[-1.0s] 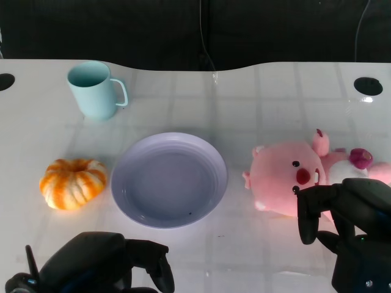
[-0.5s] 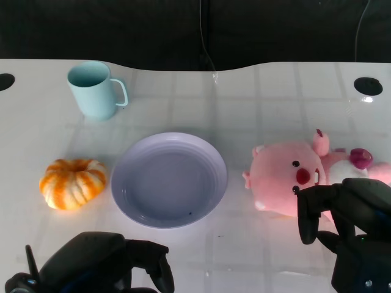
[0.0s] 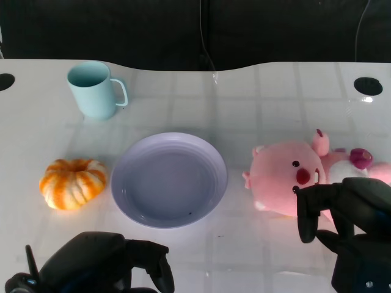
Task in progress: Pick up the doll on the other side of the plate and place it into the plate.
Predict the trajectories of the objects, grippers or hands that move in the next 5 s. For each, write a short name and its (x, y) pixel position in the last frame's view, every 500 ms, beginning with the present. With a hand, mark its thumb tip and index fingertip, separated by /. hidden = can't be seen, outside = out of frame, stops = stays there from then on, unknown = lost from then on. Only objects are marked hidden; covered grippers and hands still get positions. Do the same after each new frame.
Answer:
pink plush doll: (315, 178) (315, 178) (315, 178) (315, 178) (315, 176) (312, 166) (306, 155) (299, 144) (290, 129) (247, 115) (205, 118)
left robot hand: (156, 291)/(169, 292) (154, 291)/(167, 292) (154, 292)/(167, 292) (153, 292)/(167, 292) (153, 292)/(168, 292) (154, 292)/(169, 292) (154, 292)/(168, 292) (153, 292)/(167, 292) (152, 292)/(166, 292) (158, 292)/(173, 292) (164, 292)/(179, 292)
right robot hand: (317, 233)/(307, 241) (304, 215)/(283, 206) (312, 211)/(305, 141) (329, 209)/(323, 119) (336, 200)/(324, 134) (329, 181)/(319, 143) (322, 169)/(313, 137) (316, 159)/(307, 127) (308, 144)/(300, 111) (269, 128)/(257, 90) (232, 126)/(216, 87)

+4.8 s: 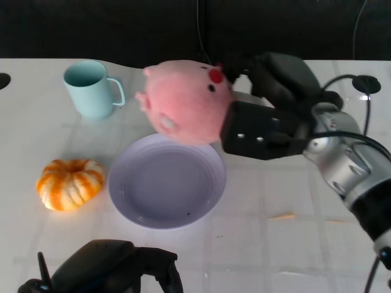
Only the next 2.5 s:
pink plush doll: (218, 107) (186, 134) (154, 161) (143, 168) stops
lavender plate: (169, 180) (173, 181) (178, 182) stops
right robot hand: (241, 119)/(227, 78) (218, 137)/(200, 102) (194, 156)/(174, 125) (191, 167)/(163, 120) (221, 181)/(191, 129) (277, 200)/(249, 191)

